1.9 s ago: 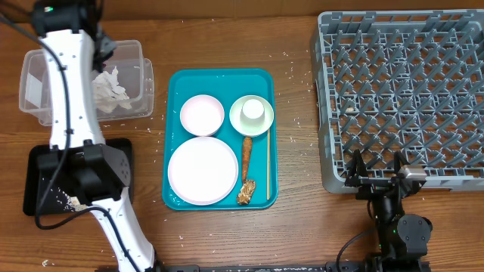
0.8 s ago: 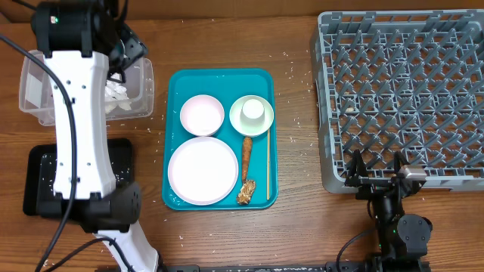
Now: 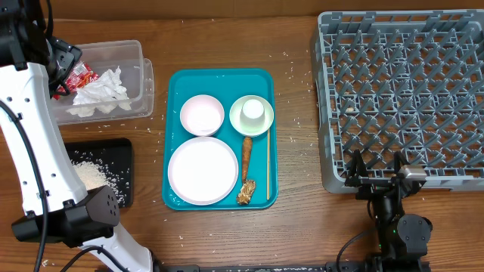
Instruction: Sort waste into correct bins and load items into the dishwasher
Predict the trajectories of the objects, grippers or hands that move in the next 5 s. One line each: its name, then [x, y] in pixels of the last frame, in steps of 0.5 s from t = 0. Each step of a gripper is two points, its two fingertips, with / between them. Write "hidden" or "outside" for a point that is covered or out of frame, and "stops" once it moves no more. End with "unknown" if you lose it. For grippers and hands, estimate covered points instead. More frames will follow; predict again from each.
robot's right gripper: [357, 151]/[396, 152] [360, 150]/[394, 141] [403, 189]/[438, 158] [407, 124]/[450, 87] [282, 60]/[306, 51] [238, 103]/[268, 87] [231, 99]/[264, 90] [237, 107]/[270, 101] [243, 110]/[273, 106] [245, 110]/[267, 108] [283, 60]/[306, 63]

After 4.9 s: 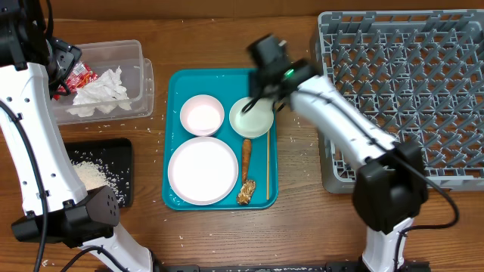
white cup: hidden hidden [457, 84] [445, 99] [445, 99] [446, 101] [448, 104] stops
robot's right gripper: [260, 81]/[284, 81] [416, 31]/[438, 45] [477, 64]/outside [458, 61]/outside [448, 67]/[448, 67] [449, 87]/[449, 87] [465, 99]/[465, 99] [410, 56]/[416, 61] [255, 77]/[280, 76] [225, 122]/[245, 117] [232, 134]/[248, 128]

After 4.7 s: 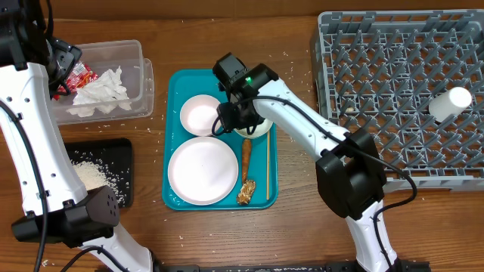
pale green bowl: [251, 117] [257, 110] [263, 103] [291, 79] [347, 60] [393, 48] [403, 63] [409, 72] [412, 72] [412, 74] [409, 78]
robot's right gripper: [226, 127]/[244, 122] [233, 132]/[245, 129] [237, 126]/[237, 126] [288, 58]/[288, 58] [427, 3]/[427, 3] [398, 36]/[398, 36] [424, 46]/[424, 49] [462, 68]/[465, 73] [425, 27]/[435, 33] [416, 61]/[424, 66] [413, 65]/[420, 69]

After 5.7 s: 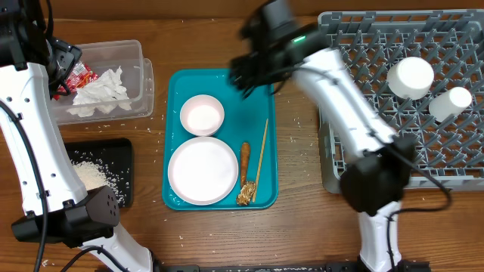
pink bowl: [202, 115] [202, 115] hidden hidden hidden [304, 11] [408, 24] [456, 23] [450, 29] [452, 38] [457, 49]
robot's right gripper: [229, 83]/[252, 77] [173, 136]/[193, 117] [180, 137]/[193, 124] [186, 131]/[189, 128] [189, 112]/[189, 112] outside [418, 10]/[418, 10] [478, 14]/[478, 14] [458, 18]/[458, 18] [475, 24]/[474, 26] outside

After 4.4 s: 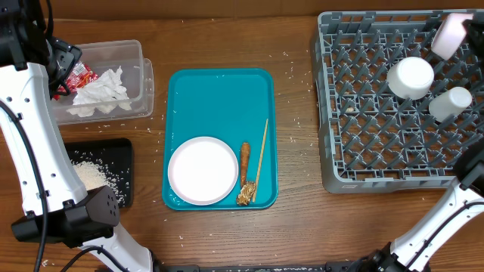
pink bowl: [451, 36] [456, 47] [461, 57] stops
pink plate: [203, 171] [203, 171] [203, 171] [203, 171] [203, 171] [203, 171] [203, 171] [203, 171] [200, 172] [247, 128] [328, 53]
robot's right gripper: [467, 22]/[466, 23] outside outside [444, 29]/[450, 36] [272, 92]/[308, 92] [225, 134]/[261, 126] [211, 145]/[235, 132] [215, 153]/[229, 141] [223, 150]/[224, 150] [226, 124]/[226, 124] [352, 30]/[352, 30]

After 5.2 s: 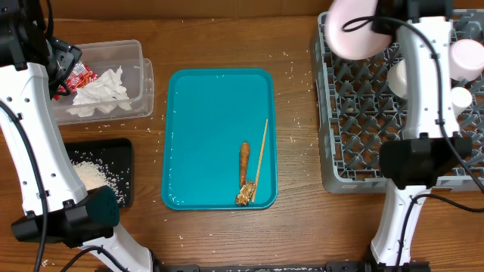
pink plate: [361, 23] [380, 28] [393, 34] [386, 41] hidden hidden hidden [384, 48] stops
robot's right gripper: [407, 25]/[407, 25] [435, 36]/[435, 36] [433, 35]/[433, 35] [424, 41]/[424, 41] [351, 45]/[391, 43] [280, 60]/[320, 61] [247, 136]/[273, 135] [253, 146]/[270, 146] [255, 154]/[269, 154] [255, 157]/[264, 157] [265, 157]/[265, 157]

